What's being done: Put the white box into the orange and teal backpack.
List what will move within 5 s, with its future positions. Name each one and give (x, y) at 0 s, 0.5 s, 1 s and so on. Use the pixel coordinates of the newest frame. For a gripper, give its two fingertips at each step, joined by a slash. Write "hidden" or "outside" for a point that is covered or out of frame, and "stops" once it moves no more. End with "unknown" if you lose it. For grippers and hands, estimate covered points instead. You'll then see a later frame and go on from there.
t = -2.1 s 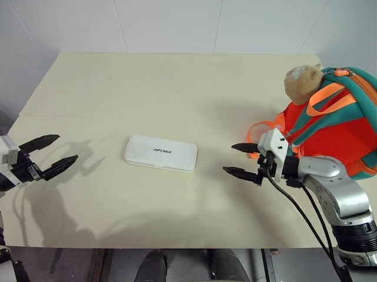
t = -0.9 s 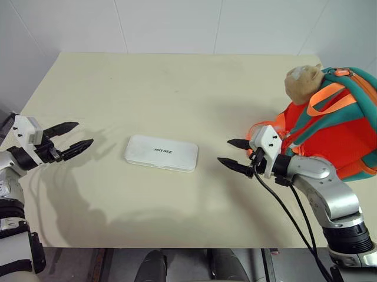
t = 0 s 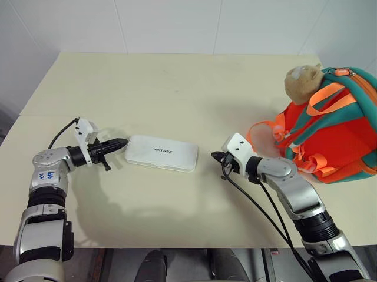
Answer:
white box: (161, 153) (164, 153) (165, 154) (168, 158) (170, 162) (165, 164) (161, 166) stops
left gripper: (127, 140)/(128, 142) (130, 141)/(132, 143) (131, 143)/(133, 145) (133, 153)/(134, 156) (134, 165)/(136, 167) (138, 174)/(139, 176) (141, 183)/(143, 184) (121, 167)/(128, 173) (100, 148)/(114, 160) (102, 144)/(115, 151) (117, 151)/(127, 152)
right gripper: (213, 153)/(211, 155) (207, 155)/(206, 156) (202, 155)/(200, 157) (206, 158)/(204, 160) (209, 162)/(207, 163) (206, 165)/(204, 167) (203, 168)/(201, 170) (208, 161)/(204, 170) (215, 151)/(207, 171) (215, 145)/(206, 167) (210, 145)/(202, 166)

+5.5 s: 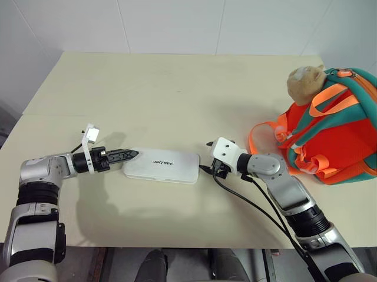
white box: (161, 166) (161, 168) (162, 172) (162, 175) (160, 176) (158, 177) (160, 178) (163, 176) (167, 175) (171, 172) (174, 170)
orange and teal backpack: (336, 126) (336, 126) (336, 126) (335, 126) (330, 123) (327, 122) (333, 125) (336, 126) (339, 128) (339, 128) (336, 127)
tan plush keychain: (304, 84) (304, 84) (304, 84) (303, 84) (296, 82) (293, 81) (301, 83) (304, 84) (307, 85) (307, 86) (303, 86)
left gripper: (132, 157)/(139, 153) (138, 161)/(144, 156) (143, 165)/(150, 160) (148, 169)/(154, 163) (142, 169)/(148, 163) (124, 169)/(127, 163) (118, 183)/(119, 178) (128, 181)/(129, 175) (137, 178)/(139, 172) (143, 177)/(145, 170) (148, 176)/(151, 169)
right gripper: (206, 144)/(199, 166) (206, 143)/(198, 165) (206, 143)/(198, 164) (205, 142)/(197, 164) (203, 143)/(195, 164) (202, 142)/(193, 163) (201, 143)/(194, 164) (205, 142)/(198, 163) (208, 141)/(201, 162) (211, 139)/(204, 160) (214, 138)/(207, 159)

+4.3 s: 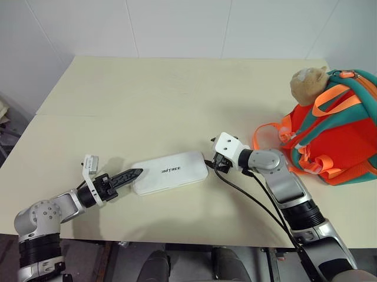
white box: (170, 173) (173, 171) (175, 170) (176, 168) (175, 166) (158, 166) (152, 166) (150, 165) (150, 164) (147, 158) (148, 155)
orange and teal backpack: (340, 128) (337, 128) (336, 127) (336, 127) (336, 127) (330, 124) (326, 122) (326, 122) (326, 122) (328, 122) (332, 123)
tan plush keychain: (309, 86) (305, 86) (303, 86) (303, 86) (302, 86) (296, 84) (291, 83) (292, 81) (294, 80) (296, 80) (299, 81)
left gripper: (141, 177)/(143, 170) (146, 176)/(149, 169) (149, 175)/(153, 169) (152, 169)/(155, 163) (150, 167)/(154, 160) (146, 166)/(148, 161) (139, 165)/(142, 160) (135, 163)/(137, 159) (133, 162)/(134, 158) (130, 152)/(131, 148) (131, 151)/(132, 147)
right gripper: (210, 140)/(203, 160) (213, 139)/(206, 159) (215, 141)/(208, 161) (215, 141)/(209, 161) (215, 140)/(209, 161) (201, 145)/(196, 166) (198, 146)/(192, 167) (196, 145)/(190, 167) (196, 144)/(190, 166) (206, 141)/(199, 162) (214, 139)/(206, 159)

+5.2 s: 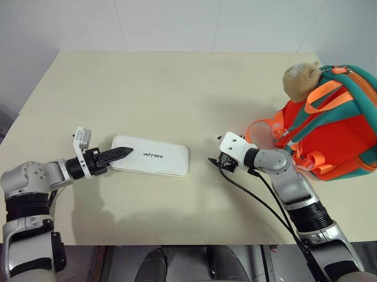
white box: (150, 156) (152, 154) (153, 152) (160, 123) (166, 120) (173, 124) (173, 125) (170, 126) (160, 124) (142, 119) (136, 116)
orange and teal backpack: (334, 124) (334, 124) (334, 124) (334, 124) (334, 123) (334, 122) (334, 118) (332, 116) (313, 116) (278, 117) (256, 127)
tan plush keychain: (302, 81) (302, 82) (300, 82) (303, 81) (303, 81) (301, 80) (303, 78) (302, 74) (276, 75) (231, 83) (203, 110)
left gripper: (133, 152)/(134, 149) (134, 154)/(135, 151) (135, 153)/(136, 150) (139, 126)/(140, 123) (145, 124)/(146, 121) (152, 127)/(153, 124) (152, 128)/(153, 124) (148, 129)/(150, 125) (139, 127)/(140, 124) (123, 123)/(124, 119) (117, 120)/(118, 116)
right gripper: (217, 138)/(208, 158) (219, 139)/(210, 160) (222, 141)/(213, 162) (259, 114)/(237, 127) (300, 120)/(272, 127) (324, 122)/(295, 128) (310, 113)/(290, 115) (299, 105)/(288, 106) (267, 105)/(260, 105) (226, 109)/(222, 112) (213, 140)/(209, 144)

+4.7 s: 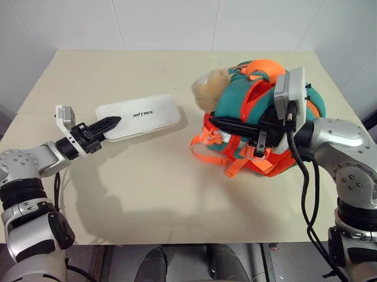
white box: (138, 118) (134, 115) (125, 110) (110, 102) (118, 99) (137, 104) (165, 112) (206, 121) hidden hidden hidden
orange and teal backpack: (265, 119) (250, 132) (241, 137) (240, 135) (240, 135) (241, 134) (240, 133) (239, 131) (238, 130) (235, 131) (233, 131)
tan plush keychain: (211, 90) (197, 123) (192, 139) (197, 137) (198, 137) (203, 138) (203, 139) (201, 135) (198, 132) (195, 133) (194, 135)
left gripper: (121, 122)/(121, 118) (115, 118)/(116, 115) (104, 114)/(105, 110) (87, 108)/(87, 105) (93, 103)/(93, 104) (109, 103)/(111, 109) (136, 105)/(138, 113) (177, 108)/(178, 119) (203, 115)/(203, 127) (207, 114)/(204, 134) (190, 107)/(191, 135)
right gripper: (212, 115)/(209, 119) (213, 157)/(210, 161) (216, 176)/(213, 179) (221, 170)/(219, 172) (223, 167)/(220, 170) (222, 165)/(219, 167) (220, 163)/(217, 165) (217, 161)/(214, 164) (215, 161)/(212, 163) stops

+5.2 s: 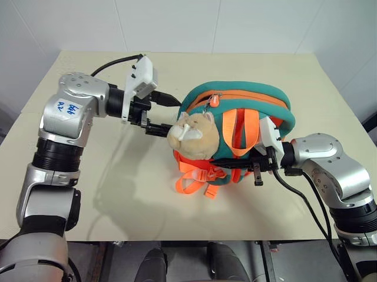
orange and teal backpack: (233, 130) (233, 130) (233, 129) (232, 130) (230, 132) (229, 131) (227, 128) (221, 125) (217, 126) stops
tan plush keychain: (194, 136) (192, 133) (190, 130) (194, 140) (195, 145) (193, 143) (170, 121) (146, 115) (139, 134) (145, 146) (150, 155)
left gripper: (181, 105)/(186, 134) (162, 51)/(166, 90) (191, 100)/(201, 136) (190, 124)/(205, 155) (189, 132)/(200, 155) (187, 133)/(192, 145) (163, 108)/(167, 122) (138, 103)/(141, 115) (132, 123)/(135, 133) (139, 136)/(142, 146) (145, 145)/(147, 155)

